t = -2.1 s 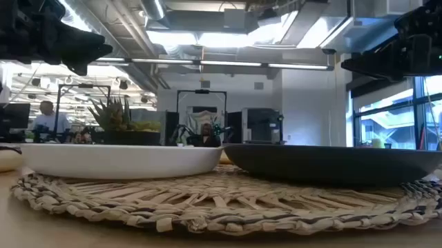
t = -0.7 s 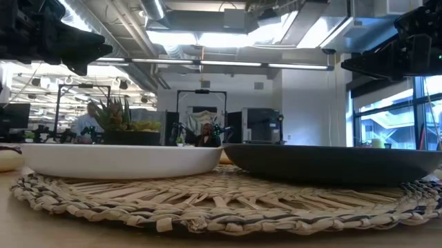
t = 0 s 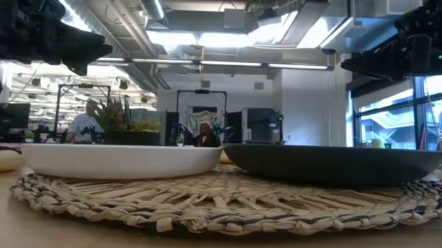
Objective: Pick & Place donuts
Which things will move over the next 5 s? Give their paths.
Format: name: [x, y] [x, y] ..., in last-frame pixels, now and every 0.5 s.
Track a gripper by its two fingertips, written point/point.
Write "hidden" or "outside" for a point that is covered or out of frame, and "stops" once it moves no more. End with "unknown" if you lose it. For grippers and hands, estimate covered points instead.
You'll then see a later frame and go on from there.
robot's right gripper: [343, 64]/[341, 66] [343, 64]/[341, 66] [343, 64]/[341, 66] [343, 64]/[341, 66] [343, 64]/[341, 67] [343, 61]/[341, 69] [343, 60]/[340, 73] [339, 57]/[341, 68] [320, 88]/[328, 98] [316, 137]/[329, 142] [323, 157]/[336, 159]

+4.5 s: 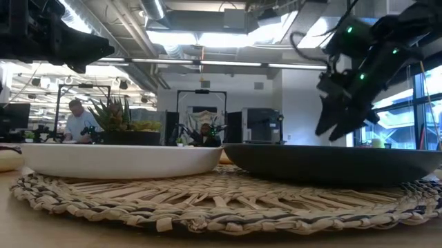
pink frosted donut: hidden hidden hidden [296, 103] [297, 125] [293, 139] [284, 144] [278, 148] [280, 150] stops
robot's right gripper: [316, 137]/[329, 142] [323, 157]/[336, 159] [328, 155]/[331, 155] [298, 107]/[300, 109] [299, 124]/[299, 127] [297, 127]/[297, 131] [291, 134]/[291, 137] [280, 147]/[280, 149] [281, 144]/[278, 150] [314, 111]/[309, 125] outside

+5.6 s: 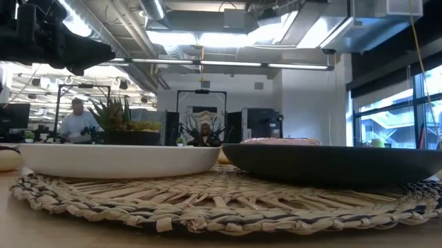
pink frosted donut: [282, 151] [282, 151] [282, 151] [282, 151] [282, 151] [282, 151] [282, 151] [282, 151] [282, 151] [285, 150] [292, 150]
pale yellow frosted donut: hidden hidden hidden [357, 89] [363, 119] [365, 137] [363, 142] [361, 143] [361, 144] [367, 145] [376, 148]
black plate: [333, 164] [333, 164] [333, 164] [333, 164] [333, 164] [333, 164] [333, 164] [333, 164] [333, 164] [336, 164] [344, 164]
robot's right gripper: outside outside outside [367, 95]/[366, 97] [353, 128]/[352, 130] [356, 146]/[355, 147] [358, 142]/[352, 145] [366, 134]/[357, 137] [330, 125]/[324, 128] [320, 112]/[308, 119] [340, 140]/[327, 143]

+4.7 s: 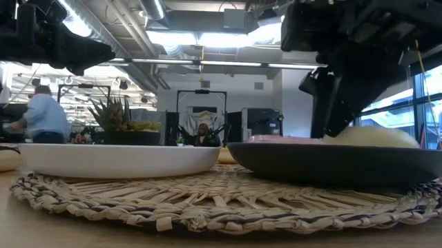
pink frosted donut: [287, 149] [296, 151] stops
pale yellow frosted donut: [371, 145] [380, 149] [383, 153] stops
black plate: [338, 163] [347, 164] stops
woven placemat: [229, 198] [238, 198] [244, 198] stops
robot's left gripper: [115, 55]/[111, 51] [115, 55]/[111, 51] [115, 55]/[111, 51] [115, 55]/[111, 51] [115, 49]/[112, 42] [130, 28]/[126, 22] [111, 57]/[107, 49] [90, 74]/[94, 63] [5, 59]/[16, 46] outside outside
robot's right gripper: [330, 134]/[317, 138] [350, 146]/[335, 147] [336, 143]/[324, 143] [333, 100]/[325, 105] [359, 104]/[356, 103] [362, 103]/[360, 103] [332, 88]/[332, 88] [324, 88]/[324, 88] [323, 87]/[324, 87] [312, 83]/[314, 84] [307, 98]/[308, 98]

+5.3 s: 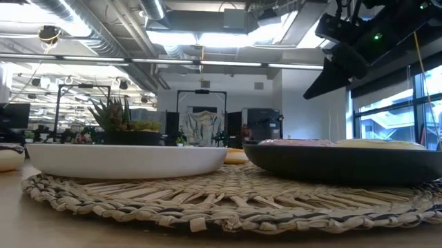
chocolate frosted donut: hidden hidden hidden [70, 104] [149, 104] [144, 118] [139, 132] [135, 141] [144, 139] [143, 141] [141, 151]
robot's left gripper: outside outside outside [69, 110]/[69, 109] [146, 107]/[146, 107] [135, 134]/[135, 134] [133, 134]/[135, 134] [133, 141]/[135, 141] [139, 140]/[141, 140] [136, 141]/[139, 140] [133, 141]/[138, 141]

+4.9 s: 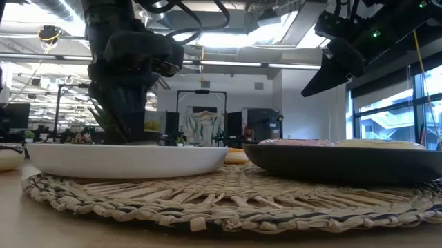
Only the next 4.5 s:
robot's left gripper: [133, 141]/[138, 141] [151, 99]/[156, 95] [175, 64]/[178, 64] [195, 55]/[192, 44] outside [164, 11]/outside [159, 6]/outside [159, 6]/outside [159, 7]/outside [158, 11]/outside
robot's right gripper: [302, 95]/[304, 94] [294, 86]/[297, 87] [301, 94]/[302, 96] [276, 53]/[276, 58] [241, 89]/[243, 91] [234, 130]/[238, 130] [230, 131]/[236, 135] [231, 133]/[241, 138] [233, 135]/[242, 138] [233, 156]/[242, 158]

